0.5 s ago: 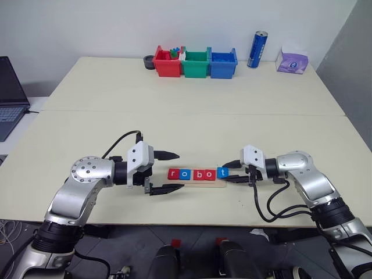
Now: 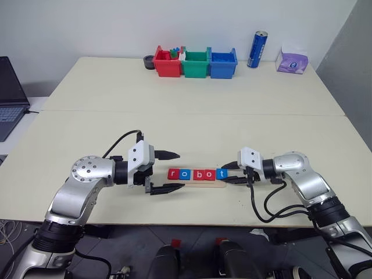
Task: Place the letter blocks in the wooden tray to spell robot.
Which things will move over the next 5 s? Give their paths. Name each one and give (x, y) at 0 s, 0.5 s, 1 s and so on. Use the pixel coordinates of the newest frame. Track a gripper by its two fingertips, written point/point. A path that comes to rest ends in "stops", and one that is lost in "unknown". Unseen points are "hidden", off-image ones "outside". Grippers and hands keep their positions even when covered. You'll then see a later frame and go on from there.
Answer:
right gripper: (221, 167)/(220, 180) (220, 165)/(220, 183) (220, 163)/(220, 187) (227, 167)/(227, 176) (228, 170)/(228, 172) (224, 171)/(224, 174) stops

